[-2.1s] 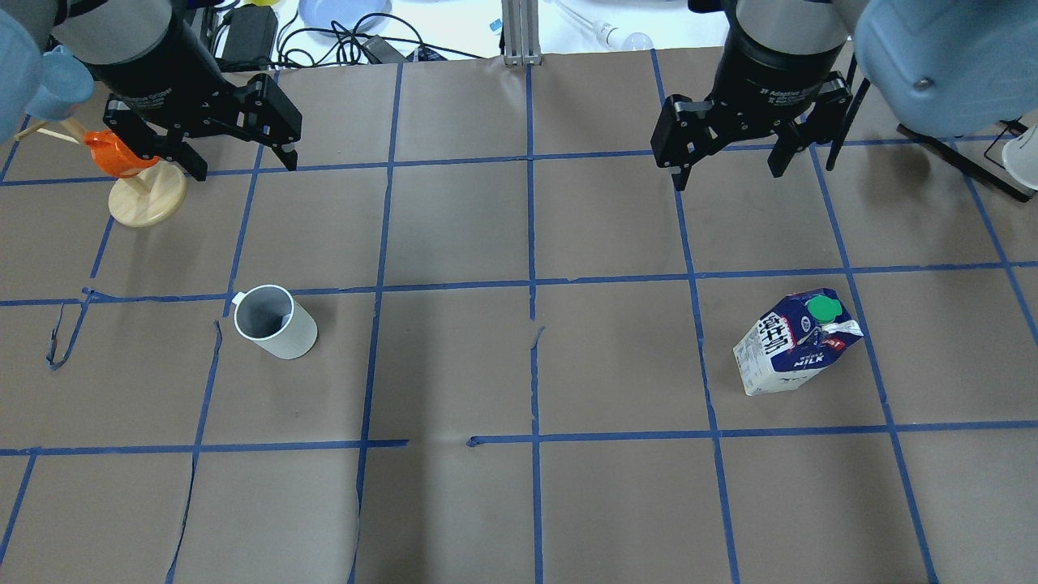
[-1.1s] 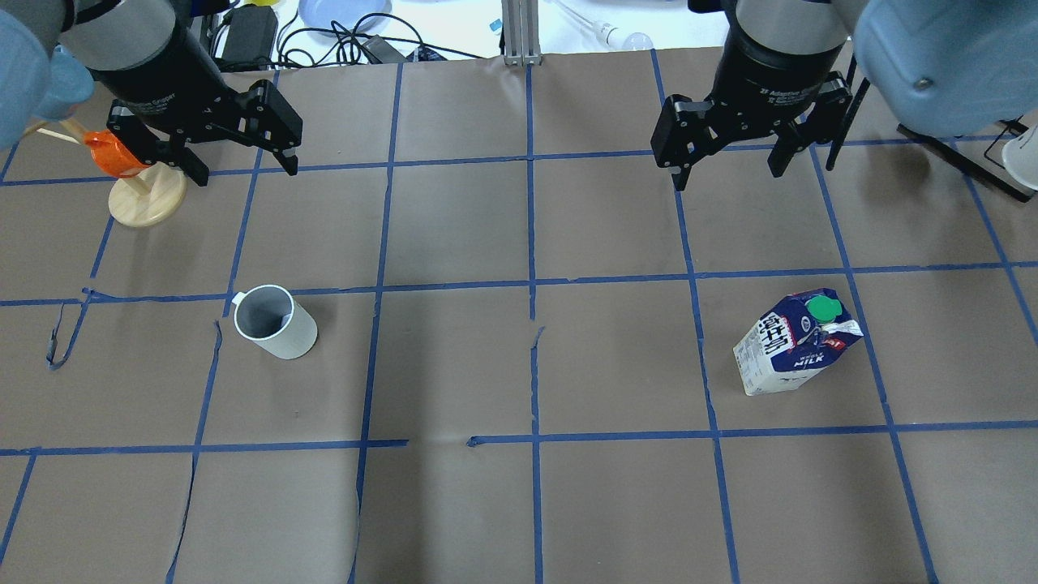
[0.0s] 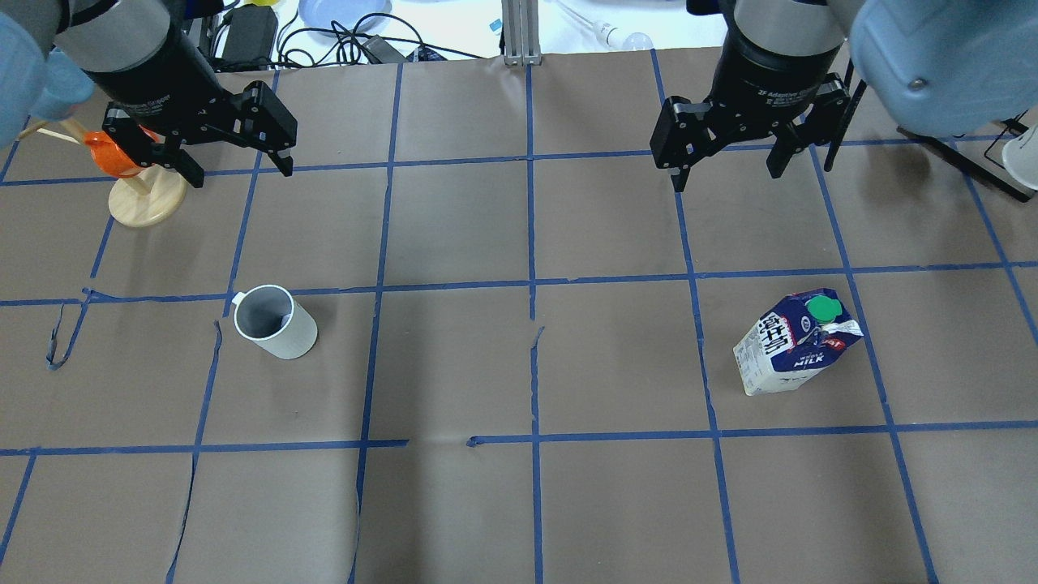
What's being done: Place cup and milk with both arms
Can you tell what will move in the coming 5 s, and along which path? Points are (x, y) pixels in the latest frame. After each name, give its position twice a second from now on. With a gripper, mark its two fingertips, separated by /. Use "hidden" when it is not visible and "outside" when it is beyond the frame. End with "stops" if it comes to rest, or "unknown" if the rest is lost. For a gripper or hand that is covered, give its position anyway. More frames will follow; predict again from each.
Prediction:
white mug: (276, 323) (276, 323) (276, 323) (276, 323) (276, 323) (276, 323) (276, 323) (280, 312) (303, 282) (383, 259) (467, 292)
robot's left gripper: (204, 181)/(286, 170) (201, 183)/(282, 171) (178, 203)/(256, 185) (153, 256)/(227, 231) (164, 320)/(229, 291) (194, 341)/(253, 313) (215, 344)/(270, 316) (243, 338)/(265, 325) (270, 299)/(273, 296) (369, 270)/(372, 268) (454, 319)/(456, 317)

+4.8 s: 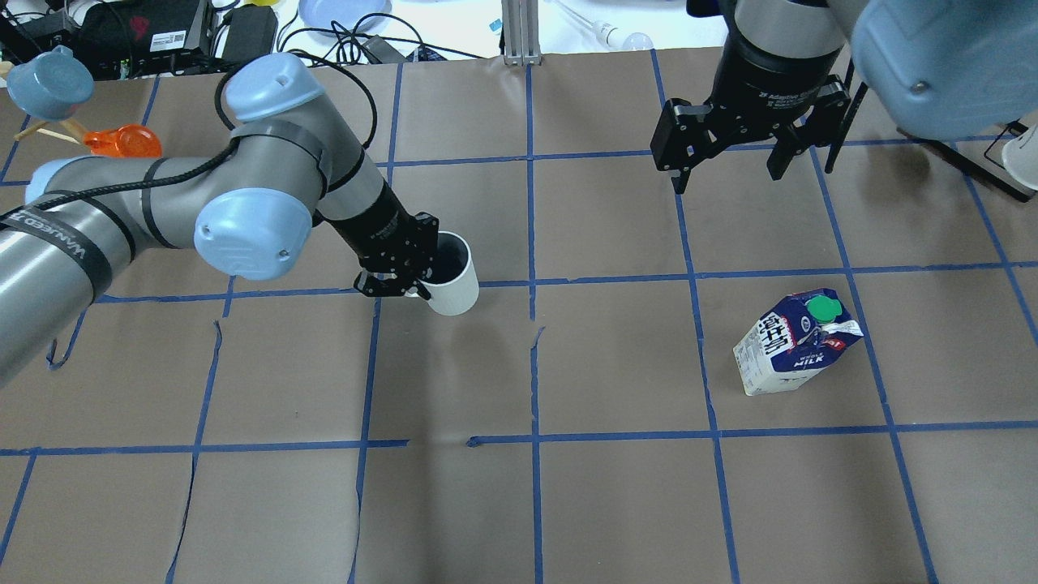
white mug: (446, 273) (502, 326) (514, 338) (522, 346) stops
blue and white milk carton: (795, 342) (795, 342) (795, 342) (795, 342) (795, 342) (795, 342) (795, 342) (795, 342) (795, 342) (794, 338) (785, 317)
robot's left gripper: (427, 295)/(429, 292) (488, 350)/(491, 347) (508, 367)/(510, 365) (509, 367)/(513, 363) (494, 368)/(522, 334) (450, 324)/(498, 280) (368, 287)/(425, 250) (247, 237)/(321, 211) (200, 219)/(277, 190) (218, 198)/(293, 169) (232, 182)/(308, 170)
robot's right gripper: (681, 184)/(769, 173) (680, 183)/(768, 172) (680, 182)/(768, 171) (681, 181)/(769, 170) (679, 182)/(767, 170) (686, 183)/(771, 172) (748, 215)/(824, 206) (766, 283)/(837, 272) (774, 327)/(844, 314) (800, 333)/(835, 325) (791, 303)/(820, 298)

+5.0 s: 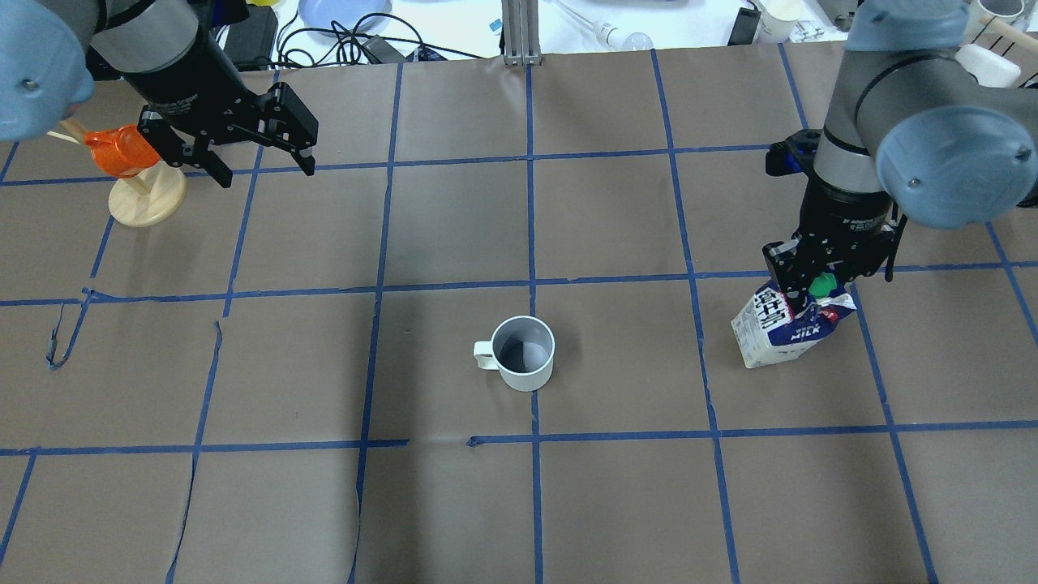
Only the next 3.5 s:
blue and white milk carton: (790, 318) (734, 303) (626, 335) (601, 341) stops
robot's left gripper: (233, 183)/(308, 169) (219, 182)/(296, 179) stops
robot's right gripper: (795, 308)/(824, 303) (711, 291)/(740, 289) (609, 325)/(638, 325) (583, 325)/(611, 325) (584, 329)/(614, 328) (571, 307)/(645, 303) (586, 238)/(672, 232) (597, 180)/(688, 175)

